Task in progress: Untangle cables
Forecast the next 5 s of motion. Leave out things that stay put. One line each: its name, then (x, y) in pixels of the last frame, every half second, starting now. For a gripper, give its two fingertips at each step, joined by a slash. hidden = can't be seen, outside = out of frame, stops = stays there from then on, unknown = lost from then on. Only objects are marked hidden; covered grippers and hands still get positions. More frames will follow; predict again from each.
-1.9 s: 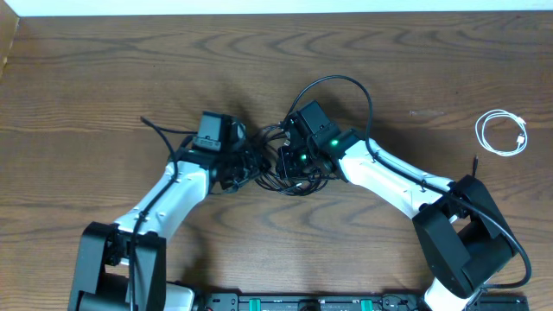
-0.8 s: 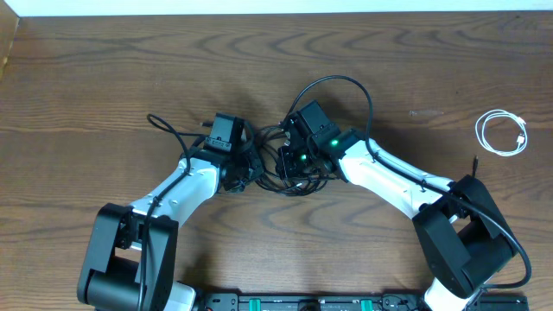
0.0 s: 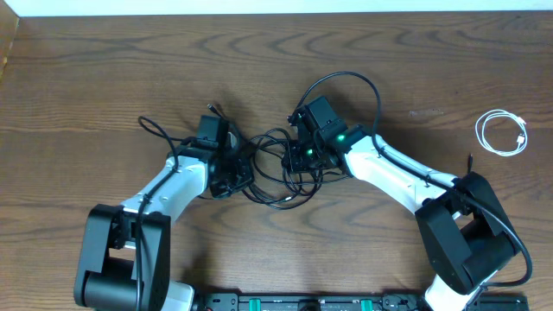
thin black cable: (268, 168) (268, 168) (269, 169) (270, 169) (270, 169) (266, 168) (257, 148) (272, 146) (289, 147) (292, 140) (307, 147)
thick black USB cable: (302, 170) (302, 171) (302, 171) (302, 172) (302, 172) (299, 168) (292, 168) (289, 168) stops
robot's left gripper: (250, 182)/(252, 181) (251, 181)/(252, 180) (251, 181)/(252, 180) (251, 181)/(252, 180) (251, 181)/(252, 180) (239, 180)/(240, 179) (227, 185)/(228, 184) (223, 187)/(231, 183) (217, 187)/(239, 174) (226, 179)/(248, 168) (229, 186)/(252, 176)
robot's right gripper: (283, 163)/(285, 163) (272, 170)/(283, 169) (260, 181)/(270, 179) (260, 181)/(266, 180) (264, 189)/(264, 189) (266, 157)/(266, 157) (284, 128)/(284, 128) (350, 116)/(350, 116) (364, 112)/(364, 112) (360, 80)/(360, 80) (406, 48)/(406, 48)

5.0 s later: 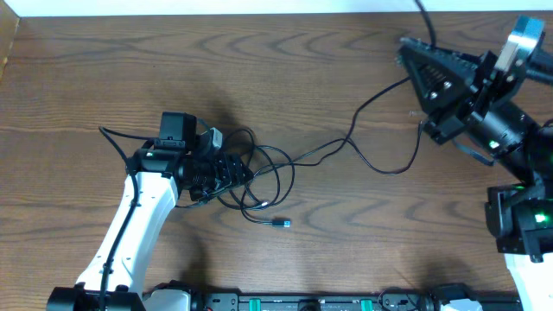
thin black cable: (307, 147) (315, 168) (307, 180) (301, 183) (296, 186) (296, 187) (295, 186) (295, 182) (302, 185) (306, 185) (307, 185)
robot's left gripper: (229, 186)/(252, 176) (227, 186)/(251, 177) (227, 185)/(250, 176) (227, 185)/(250, 175) (224, 180)/(248, 171) (229, 176)/(252, 168) (240, 176)/(262, 172) (236, 180)/(259, 176) (232, 184)/(255, 179) (232, 186)/(255, 181) (228, 188)/(259, 180)
robot's right gripper: (406, 48)/(406, 48) (400, 117)/(400, 117) (395, 170)/(395, 170) (373, 191)/(373, 191) (363, 192)/(365, 192) (345, 188)/(371, 187) (327, 197)/(366, 193) (308, 178)/(343, 178) (325, 172)/(365, 174) (323, 160)/(363, 164) (284, 168)/(322, 169)

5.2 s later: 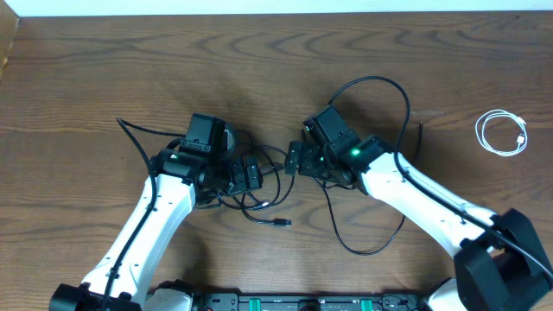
thin black cable: (307, 185) (307, 185) (307, 186) (308, 187) (323, 188) (346, 189) (353, 192) stops
thick black USB cable: (288, 170) (288, 170) (286, 168) (283, 166) (299, 161) (328, 161) (335, 168) (335, 168) (335, 168) (339, 162) (344, 151)
robot's left gripper: (224, 189)/(262, 179) (224, 189)/(262, 179) (224, 189)/(262, 179) (224, 189)/(262, 179) (224, 189)/(262, 179) (224, 189)/(262, 179) (224, 189)/(262, 180) (224, 189)/(262, 179) (224, 189)/(262, 179) (224, 189)/(262, 179) (227, 177)/(264, 168)
robot's right gripper: (287, 162)/(325, 170) (284, 158)/(311, 166) (289, 150)/(289, 150) (294, 153)/(294, 153) (311, 124)/(311, 124) (363, 124)/(363, 124) (363, 131)/(363, 131) (363, 132)/(363, 132) (364, 131)/(364, 131) (364, 133)/(364, 133) (366, 98)/(366, 98)

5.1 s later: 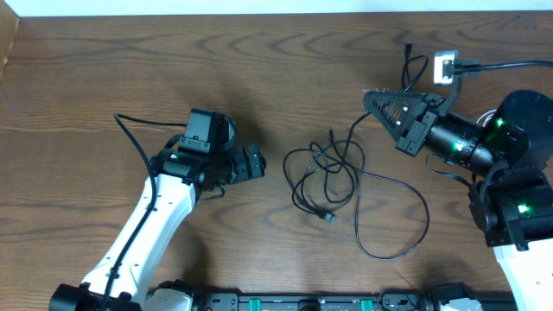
thin black cable: (356, 188) (356, 188) (356, 188) (338, 182) (316, 174) (292, 173) (270, 173) (270, 183) (279, 186) (285, 188) (285, 188)
thick black USB cable: (346, 149) (347, 152) (347, 152) (334, 148) (318, 143) (303, 144) (289, 146) (289, 164) (306, 168) (315, 171) (320, 178)
robot's left gripper: (228, 172)/(265, 164) (284, 185)/(310, 199) (298, 172)/(331, 183) (302, 174)/(305, 174) (235, 173)/(237, 172) (178, 182)/(179, 181) (171, 186)/(172, 185) (161, 195)/(171, 183) (178, 186)/(204, 167) (204, 183)/(228, 171) (206, 185)/(230, 173)
robot's right gripper: (366, 98)/(366, 98) (365, 100)/(365, 100) (365, 99)/(365, 99) (371, 98)/(371, 98) (406, 105)/(406, 105) (417, 106)/(417, 106) (416, 117)/(416, 117) (425, 139)/(425, 139) (438, 145)/(438, 145) (430, 136)/(430, 136) (425, 153)/(438, 158)

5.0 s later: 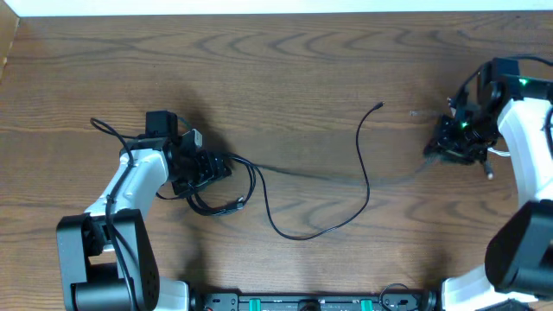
thick black USB cable: (320, 178) (328, 180) stops
robot's left gripper: (206, 185)/(230, 173) (206, 185)/(230, 173) (202, 184)/(220, 172) (200, 187)/(217, 173) (200, 188)/(217, 173) (200, 188)/(217, 173) (200, 191)/(214, 174) (190, 194)/(205, 182) (185, 194)/(203, 186) (192, 192)/(200, 189) (183, 193)/(188, 190)
robot's right gripper: (425, 153)/(438, 158) (387, 154)/(410, 164) (323, 163)/(342, 158) (278, 174)/(286, 163) (267, 179)/(274, 169) (274, 178)/(274, 178) (275, 181)/(275, 181) (277, 183)/(277, 183) (278, 185)/(278, 185) (282, 185)/(282, 185) (300, 178)/(300, 178)

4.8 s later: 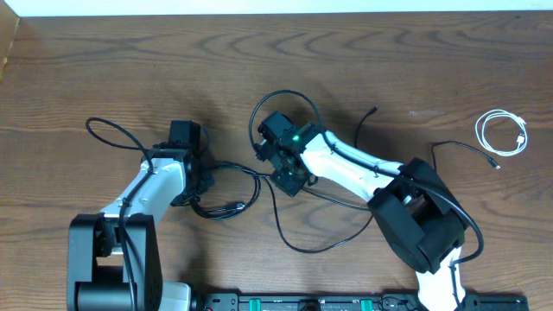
thin black cable: (289, 195) (283, 193) (282, 190) (280, 188) (279, 186) (283, 185) (283, 185) (283, 185) (284, 184) stops
thick black USB cable: (331, 187) (324, 177) (326, 175) (328, 173) (329, 171) (333, 171) (333, 172) (333, 172) (333, 173) (332, 176) (334, 177)
robot's left gripper: (187, 192)/(193, 189) (173, 197)/(179, 192) (160, 207)/(181, 187) (150, 215)/(174, 185) (144, 218)/(163, 183) (164, 201)/(188, 171) (178, 206)/(202, 185) (185, 204)/(207, 186) (191, 202)/(212, 184) (193, 201)/(214, 183) (196, 193)/(214, 177)
robot's right gripper: (291, 182)/(291, 182) (318, 169)/(318, 169) (335, 162)/(335, 162) (343, 160)/(343, 160) (354, 157)/(354, 157) (324, 161)/(337, 152) (285, 164)/(295, 150) (278, 170)/(287, 156) (279, 164)/(279, 164) (280, 166)/(280, 166) (284, 169)/(284, 169)

